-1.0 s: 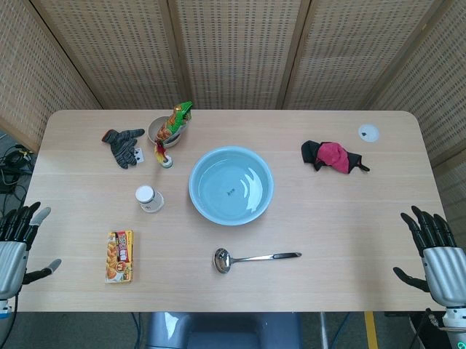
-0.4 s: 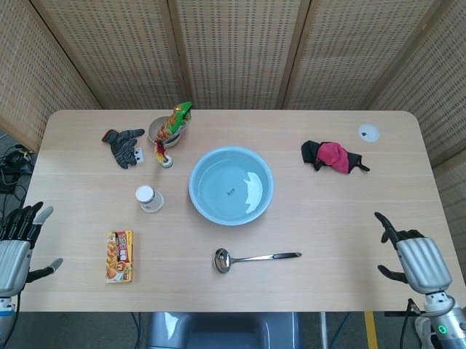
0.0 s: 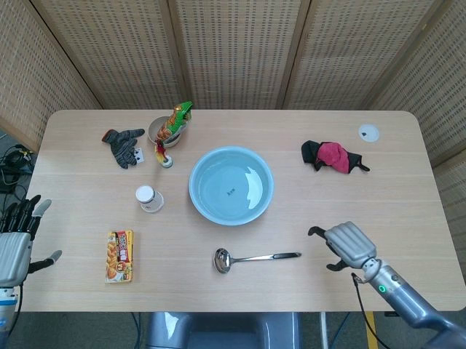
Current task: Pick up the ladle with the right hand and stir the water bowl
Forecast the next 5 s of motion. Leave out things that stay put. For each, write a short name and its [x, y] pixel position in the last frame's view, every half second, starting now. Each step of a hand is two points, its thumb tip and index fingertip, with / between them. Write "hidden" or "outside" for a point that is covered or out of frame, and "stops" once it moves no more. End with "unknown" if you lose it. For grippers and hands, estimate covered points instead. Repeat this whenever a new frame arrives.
metal ladle with black handle: [253, 259] [253, 259] [253, 259] [253, 259] [253, 258] [253, 259] [262, 260] [268, 256] [263, 227] [260, 184] [259, 177]
left robot hand: [60, 252]/[50, 201] [53, 248]/[39, 197] [55, 247]/[42, 196] [55, 247]/[42, 196] [55, 246]/[42, 196] [55, 247]/[42, 196] [56, 248]/[44, 197] [57, 250]/[45, 199] [56, 248]/[43, 197] [54, 246]/[41, 195] [52, 244]/[38, 194]
right robot hand: [328, 266]/[309, 233] [285, 264]/[275, 246] [278, 261]/[272, 248] [277, 262]/[272, 251] [277, 260]/[275, 254] [277, 258]/[275, 253] [285, 257]/[283, 252] [293, 254]/[292, 248] [291, 225]/[288, 218] [286, 185]/[284, 178] [278, 176]/[276, 169]

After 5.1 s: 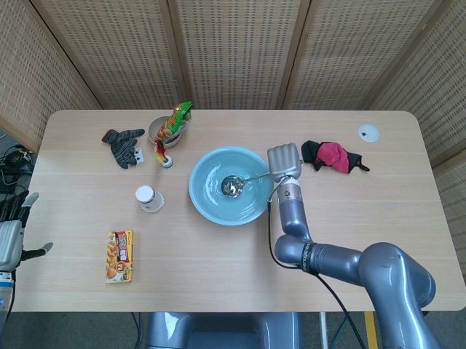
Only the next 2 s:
metal ladle with black handle: [258, 177] [256, 181] [256, 186] [261, 191] [266, 182]
right robot hand: [277, 175]/[275, 169] [274, 177]/[272, 171] [275, 185]/[273, 178] [279, 188]/[277, 183] [282, 183]/[280, 177]

